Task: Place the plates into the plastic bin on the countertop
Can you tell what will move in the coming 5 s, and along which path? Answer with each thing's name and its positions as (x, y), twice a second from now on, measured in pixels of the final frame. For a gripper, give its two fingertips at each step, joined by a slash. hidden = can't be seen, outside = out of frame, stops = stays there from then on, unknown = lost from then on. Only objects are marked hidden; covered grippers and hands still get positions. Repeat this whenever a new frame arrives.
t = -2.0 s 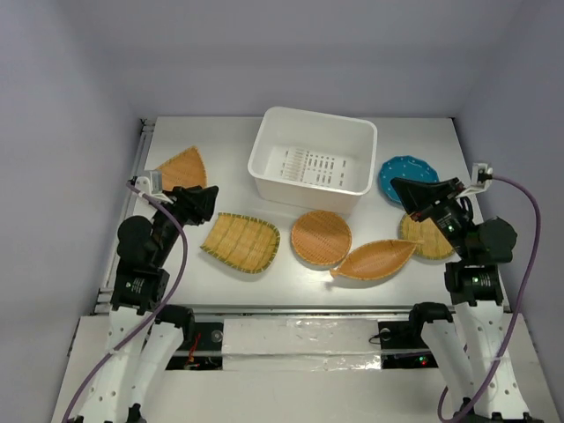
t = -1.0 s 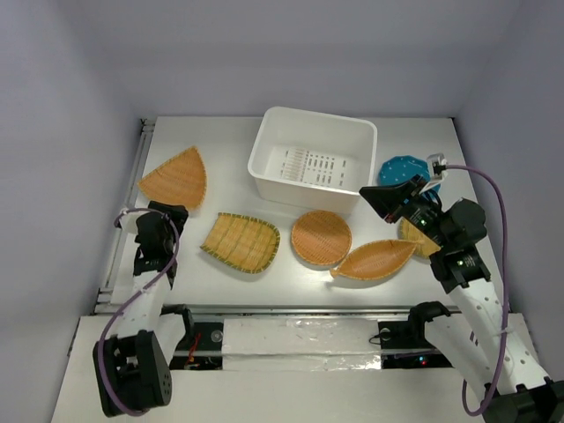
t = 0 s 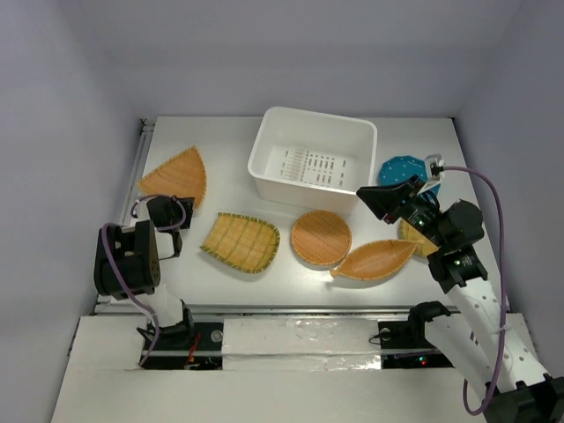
fan-shaped wicker plate: (177, 180) (186, 176) (186, 105) (280, 125) (316, 144) (316, 160) stops
robot's left gripper: (189, 207)/(190, 200) (192, 200)/(192, 199) (194, 147)/(194, 147) (277, 146)/(278, 146) (296, 161)/(301, 159) (284, 142)/(298, 138) (249, 173)/(249, 173) (226, 209)/(228, 209) (223, 216)/(226, 218) stops
robot's right gripper: (359, 187)/(361, 185) (358, 188)/(361, 186) (344, 194)/(344, 194) (344, 201)/(344, 201) (350, 198)/(350, 198) (357, 190)/(361, 190) (411, 174)/(411, 174) (441, 191)/(441, 193) (439, 182)/(446, 191) (433, 193)/(438, 201) (409, 215)/(409, 215)

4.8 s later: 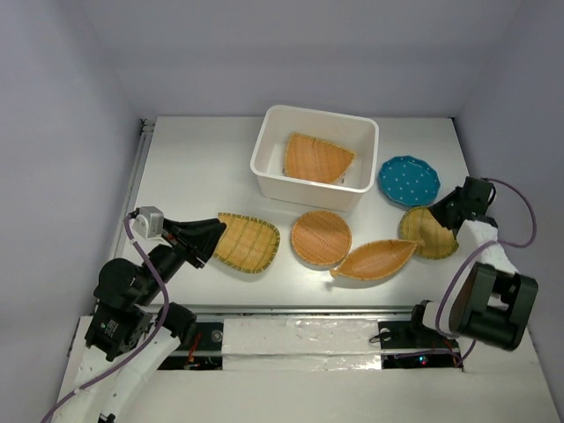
round orange wicker plate: (321, 237) (321, 237) (321, 237) (320, 237) (317, 233) (315, 226) (309, 173) (310, 152) (316, 166) (317, 168) (318, 170)
robot's left gripper: (222, 218)/(225, 220) (223, 216)/(227, 218) (225, 215)/(229, 217) (224, 214)/(228, 215) (225, 214)/(229, 215) (215, 210)/(221, 212) (209, 207)/(217, 209) stops
robot's right gripper: (428, 207)/(431, 211) (364, 218)/(371, 222) (343, 224)/(355, 228) (335, 228)/(345, 234) (333, 233)/(333, 234) (349, 217)/(350, 217) (333, 167)/(334, 168) (335, 146)/(336, 147) (331, 141)/(345, 151) (301, 183)/(301, 183) (272, 241)/(289, 244)

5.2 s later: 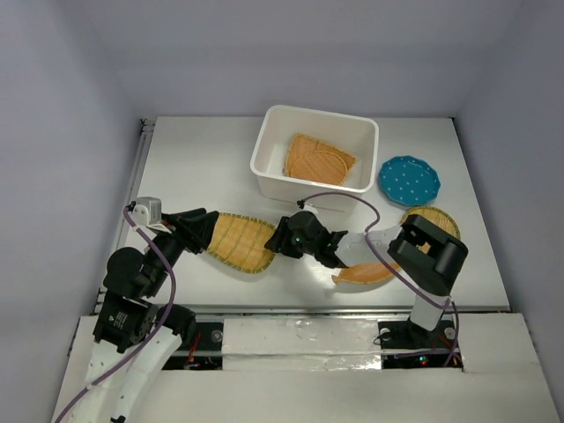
scoop-shaped yellow bamboo plate: (241, 242) (249, 240) (307, 148) (311, 154) (315, 160) stops
leaf-shaped wicker plate: (376, 262) (376, 262) (376, 262) (376, 262) (376, 262) (376, 262) (376, 262) (376, 262) (375, 261) (362, 253) (344, 198)
robot's left gripper: (207, 206)/(216, 208) (204, 207)/(211, 208) (200, 207)/(200, 207) (206, 206)/(206, 206) (220, 206)/(220, 206) (240, 209)/(249, 212) (302, 236)/(315, 242) (340, 244)/(351, 255) (356, 256)/(359, 259) (344, 254)/(344, 254) (307, 178)/(307, 178)
robot's right gripper: (267, 242)/(278, 246) (278, 233)/(280, 233) (336, 155)/(338, 156) (339, 150)/(341, 151) (329, 154)/(342, 160) (365, 143)/(371, 146) (386, 172)/(386, 172) (379, 191)/(386, 190) (377, 193)/(384, 192) (385, 190)/(392, 190) (423, 186)/(430, 186)

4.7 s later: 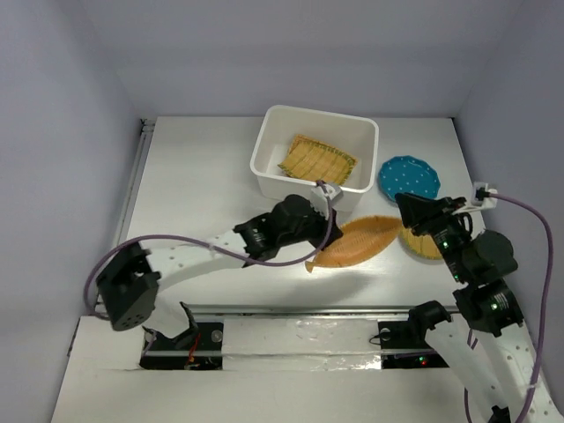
leaf-shaped wicker plate: (355, 241) (336, 169) (321, 138) (315, 159) stops
round yellow bamboo plate: (429, 233) (429, 233) (429, 233) (429, 233) (429, 233) (429, 233) (429, 233) (432, 233) (431, 237) (410, 247) (386, 227)
robot's left gripper: (339, 231)/(340, 232) (303, 141)/(303, 141) (313, 137)/(313, 137) (298, 138)/(313, 145) (345, 180)/(345, 180) (380, 237)/(388, 241) (394, 242)/(408, 246) (405, 241)/(413, 242) (405, 243)/(406, 243) (382, 248)/(383, 248) (363, 234)/(363, 234)
robot's right gripper: (399, 189)/(407, 190) (409, 188)/(416, 189) (398, 193)/(405, 194) (395, 194)/(398, 195) (401, 192)/(401, 192) (471, 174)/(471, 174) (450, 179)/(453, 181) (447, 184)/(450, 185) (439, 186)/(442, 187) (431, 184)/(434, 185) (433, 184)/(436, 184)

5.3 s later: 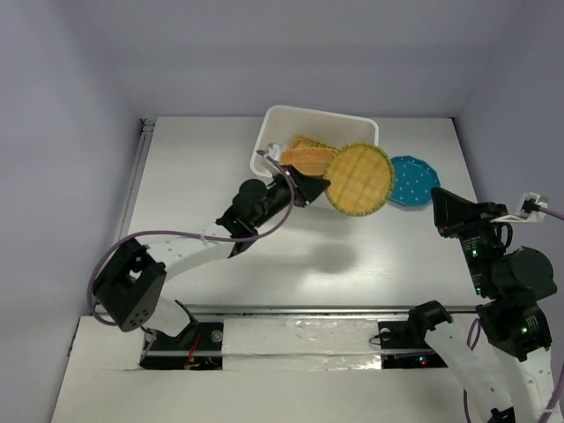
round yellow bamboo plate: (360, 179) (305, 140) (296, 150) stops
robot's left gripper: (326, 181)/(326, 181) (282, 141)/(290, 139) (262, 154)/(272, 153) (272, 212)/(272, 212) (265, 210)/(265, 210) (262, 213)/(262, 213) stops
robot's right gripper: (433, 184)/(437, 184) (418, 184)/(421, 185) (400, 187)/(401, 188) (414, 185)/(414, 185) (430, 195)/(440, 211) (430, 189)/(434, 199) (428, 202)/(431, 212) (421, 198)/(423, 209) (410, 197)/(412, 203) (412, 198)/(417, 206) (411, 193)/(415, 200)

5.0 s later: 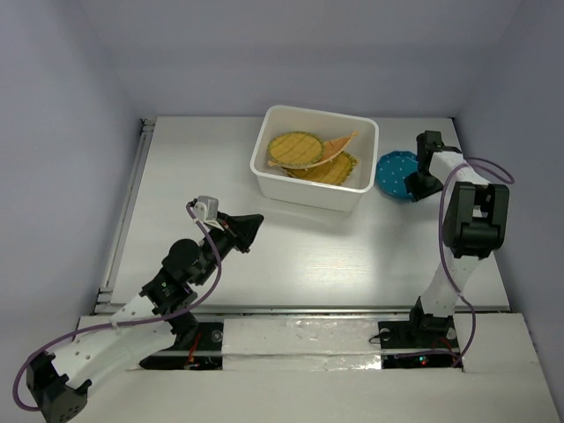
blue polka-dot plate: (404, 175) (404, 176) (404, 185) (406, 204) (406, 203) (403, 200) (405, 202) (417, 198) (414, 182) (356, 145) (325, 140)
robot's left gripper: (260, 215)/(260, 215) (259, 214)/(259, 214) (259, 216)/(259, 216) (261, 216)/(261, 216) (263, 216)/(263, 216) (264, 216)/(264, 216) (264, 216)/(264, 216) (265, 216)/(265, 216) (261, 214)/(261, 214) (253, 212)/(254, 212) (249, 212)/(252, 212)
robot's right gripper: (412, 193)/(416, 201) (409, 198)/(414, 205) (408, 208)/(413, 214) (413, 227)/(418, 233) (418, 220)/(425, 231) (418, 220)/(419, 222) (423, 222)/(424, 223) (445, 212)/(446, 214) (450, 193)/(452, 194) (392, 142)/(394, 143) (355, 137)/(357, 139)

